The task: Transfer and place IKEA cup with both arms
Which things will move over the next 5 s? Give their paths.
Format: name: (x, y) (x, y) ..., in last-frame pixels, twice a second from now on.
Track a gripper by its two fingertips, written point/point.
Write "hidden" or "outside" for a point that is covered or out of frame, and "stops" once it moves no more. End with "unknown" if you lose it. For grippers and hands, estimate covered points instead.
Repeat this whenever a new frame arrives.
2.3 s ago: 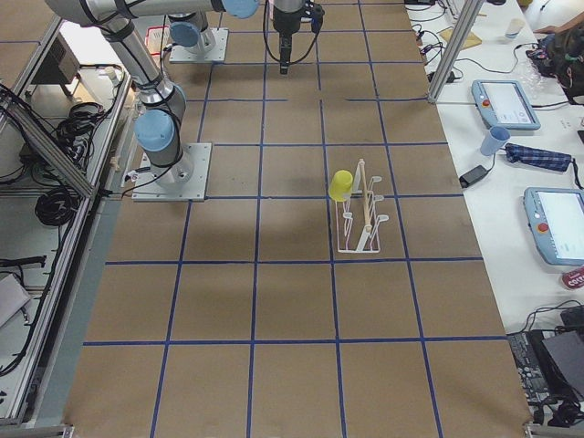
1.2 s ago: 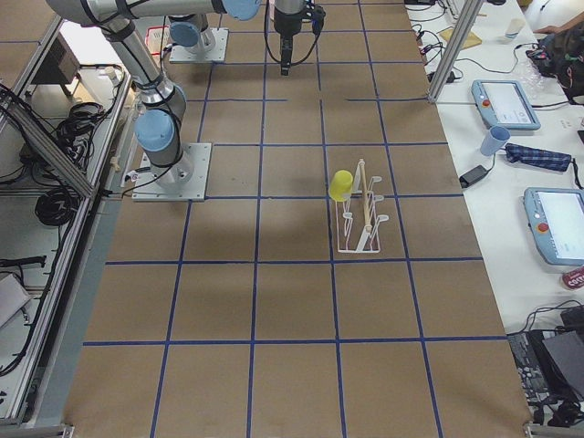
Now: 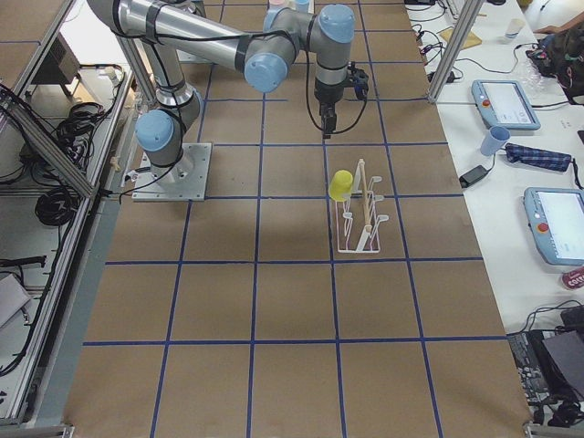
yellow cup: (340, 185) (340, 185) (340, 185) (340, 185) (340, 185) (340, 185) (340, 184) (340, 183) (339, 176) (337, 160) (328, 112)
robot's right gripper: (323, 116)/(327, 138) (333, 141)/(337, 164) (340, 157)/(346, 179) (342, 162)/(348, 185) (342, 166)/(347, 188) (342, 167)/(347, 189) (343, 171)/(346, 187) (343, 171)/(346, 186) (343, 168)/(347, 183) (340, 154)/(345, 169) (328, 109)/(332, 126)

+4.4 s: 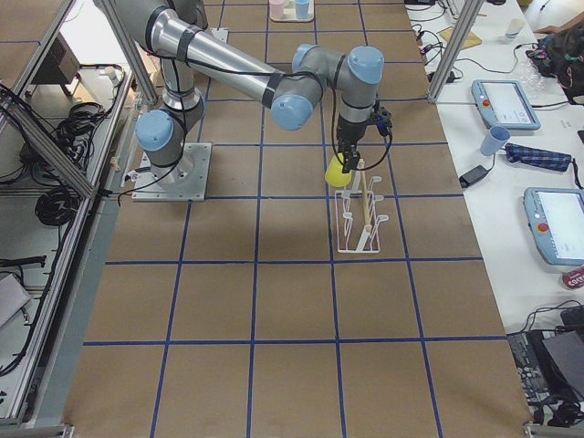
yellow cup: (339, 170) (330, 122) (321, 74) (317, 31) (316, 6) hidden hidden hidden hidden hidden hidden
robot's right gripper: (341, 157)/(346, 172) (330, 122)/(335, 138) (324, 61)/(327, 81) (324, 7)/(326, 28) outside/(323, 12) outside/(319, 4) outside/(315, 1) stops

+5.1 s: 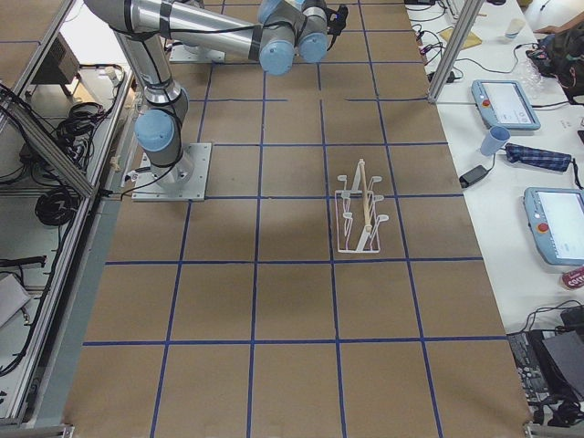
robot's left gripper: outside outside outside outside (316, 9)/(316, 9) outside outside outside outside outside outside
robot's right gripper: outside outside/(312, 1) outside/(318, 12) (323, 17)/(314, 45) (314, 45)/(305, 72) (306, 58)/(298, 78) (303, 64)/(295, 82) stops

